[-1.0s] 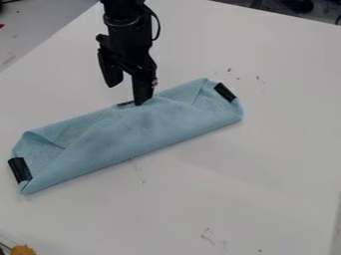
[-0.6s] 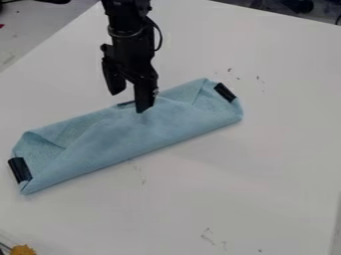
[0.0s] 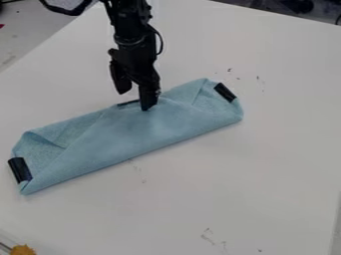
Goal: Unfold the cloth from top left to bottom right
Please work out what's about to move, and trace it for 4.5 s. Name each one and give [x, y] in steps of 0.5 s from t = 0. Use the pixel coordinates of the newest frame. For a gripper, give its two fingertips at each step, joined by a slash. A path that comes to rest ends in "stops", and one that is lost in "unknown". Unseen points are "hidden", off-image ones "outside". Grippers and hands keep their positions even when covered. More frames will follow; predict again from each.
light blue cloth with black tape: [126, 135] [126, 135] [124, 132] [124, 130] [123, 132] [122, 136] [122, 141] [124, 146] [125, 151] [126, 155]
black robot gripper: [124, 92]/[149, 109] [126, 93]/[146, 108] [134, 101]/[140, 103] [134, 99]/[139, 101] [143, 107]/[148, 109] [155, 117]/[159, 120] [165, 131]/[172, 136] [173, 150]/[188, 159] [181, 169]/[203, 182] [188, 184]/[215, 201]

